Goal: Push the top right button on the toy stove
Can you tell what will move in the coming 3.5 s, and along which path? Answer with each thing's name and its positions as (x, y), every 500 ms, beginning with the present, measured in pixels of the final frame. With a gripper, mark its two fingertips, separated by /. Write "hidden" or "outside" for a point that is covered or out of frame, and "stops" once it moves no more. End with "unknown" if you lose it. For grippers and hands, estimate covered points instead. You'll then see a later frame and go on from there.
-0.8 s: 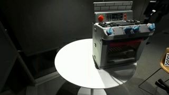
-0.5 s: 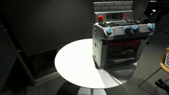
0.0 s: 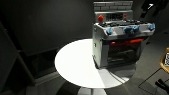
black robot gripper: (142, 17)/(153, 17) (136, 10)/(147, 9) (133, 11)/(144, 10) (130, 12)/(140, 11) (128, 14)/(139, 12) (126, 15)/(137, 13) (125, 15)/(136, 14) (127, 14)/(137, 13)

